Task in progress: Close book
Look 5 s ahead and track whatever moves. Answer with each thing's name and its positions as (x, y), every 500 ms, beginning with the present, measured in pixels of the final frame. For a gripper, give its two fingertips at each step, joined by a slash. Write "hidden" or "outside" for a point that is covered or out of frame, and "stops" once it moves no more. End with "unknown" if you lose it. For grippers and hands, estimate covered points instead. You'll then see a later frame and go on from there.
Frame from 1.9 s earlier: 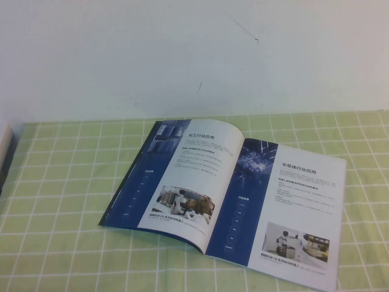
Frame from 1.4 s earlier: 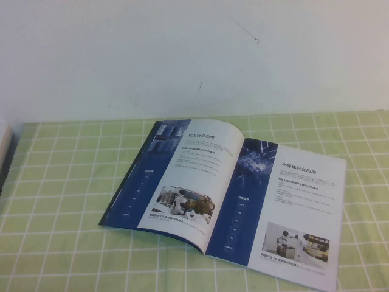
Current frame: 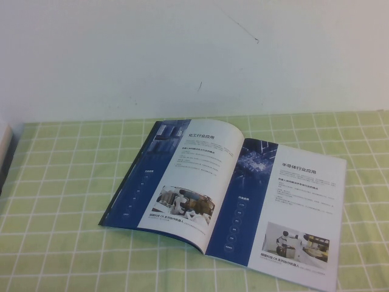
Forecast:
blue and white book: (227, 200) (227, 200) (227, 200) (227, 200) (227, 200) (227, 200) (227, 200) (227, 200) (227, 200) (235, 200) (267, 204)
robot's left gripper: outside outside outside outside outside (13, 153)/(13, 153) (147, 185)/(147, 185) (128, 149)/(128, 149) (126, 165)/(126, 165) (127, 172)/(127, 172) (200, 185)/(200, 185)
robot's right gripper: outside outside outside outside outside outside (320, 203)/(320, 203) (315, 237)/(315, 237) stops

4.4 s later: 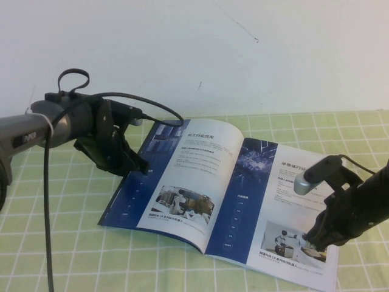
blue and white book: (227, 200) (265, 203) (275, 209) (281, 213) stops
robot's left gripper: (122, 171)/(122, 171) (186, 188)/(186, 188) (186, 129)/(186, 129) (46, 45)/(46, 45) (19, 167)/(19, 167) (62, 217)/(62, 217) (67, 250)/(67, 250) (28, 269)/(28, 269) outside outside outside
robot's right gripper: (314, 240)/(314, 240) (314, 240)/(314, 240) (349, 190)/(349, 190) outside outside outside stops

